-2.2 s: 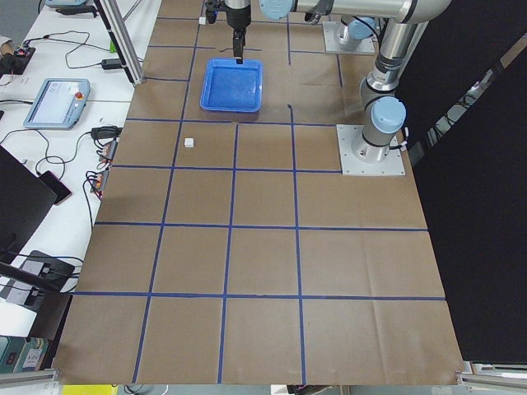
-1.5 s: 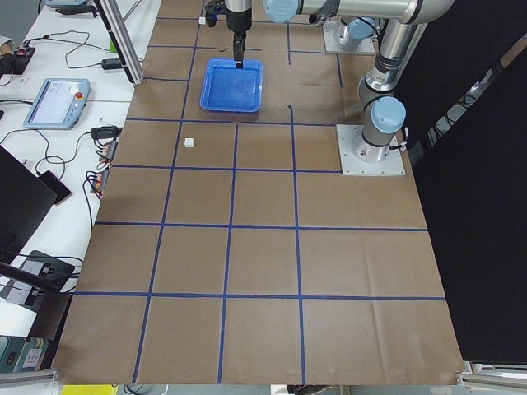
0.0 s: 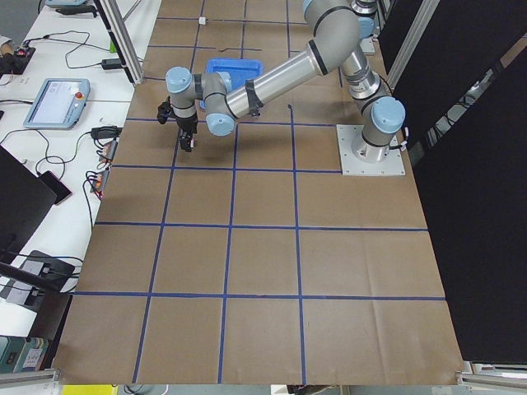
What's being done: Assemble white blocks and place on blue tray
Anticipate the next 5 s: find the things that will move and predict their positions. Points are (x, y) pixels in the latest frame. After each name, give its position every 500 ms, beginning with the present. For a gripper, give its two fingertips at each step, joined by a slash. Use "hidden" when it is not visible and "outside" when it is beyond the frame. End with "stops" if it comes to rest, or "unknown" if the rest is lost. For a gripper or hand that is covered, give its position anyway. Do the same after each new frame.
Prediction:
small white block: (189, 142) (189, 142) (189, 142) (193, 135) (209, 110) (224, 85) (230, 85) (236, 87) (239, 88) stops
robot's left gripper: (190, 150)/(195, 133) (185, 150)/(191, 133) (188, 151)/(193, 138) (190, 145)/(192, 138) (200, 111)/(204, 106) (221, 89)/(227, 86) (234, 86)/(241, 85) (235, 89)/(242, 89) (236, 92)/(245, 91) (228, 87)/(244, 86) (227, 78)/(245, 76)
robot's right gripper: outside outside outside outside outside (215, 12)/(199, 11) (211, 19)/(195, 18) (211, 21)/(196, 21) (206, 23)/(200, 22) (205, 17)/(199, 16) (205, 10)/(199, 10)

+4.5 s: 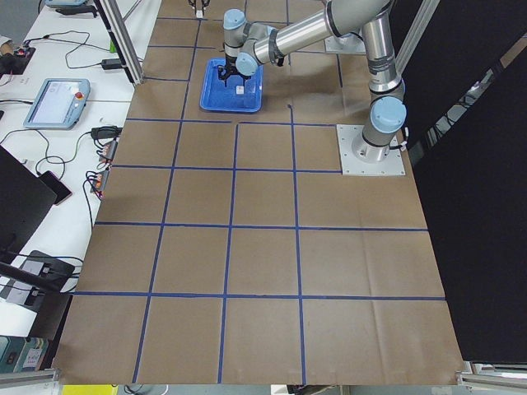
small white block: (199, 14) (205, 14) (212, 19) (220, 37) (228, 54) (236, 72) (236, 78) (237, 81) stops
robot's left gripper: (227, 86)/(243, 85) (228, 77)/(246, 75) (240, 64)/(260, 59) (245, 61)/(259, 49) (245, 61)/(247, 44) (241, 59)/(242, 42) (239, 71)/(238, 54) (247, 69)/(245, 51) stops
robot's right gripper: (205, 16)/(198, 15) (206, 10)/(199, 10) (219, 20)/(212, 21) (226, 39)/(219, 39) (232, 62)/(225, 61) (241, 76)/(234, 75) (242, 82)/(235, 81) (243, 85)/(236, 84) stops

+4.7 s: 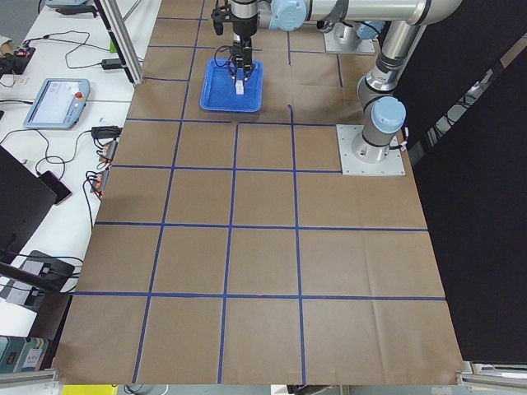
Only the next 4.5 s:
robot's right gripper: (244, 86)/(237, 86) (245, 87)/(238, 87) (245, 88)/(238, 87) (245, 88)/(238, 87) (245, 88)/(238, 87) (246, 88)/(238, 87) (247, 87)/(236, 86) (245, 79)/(227, 76) (240, 56)/(223, 53) (234, 24)/(221, 16)

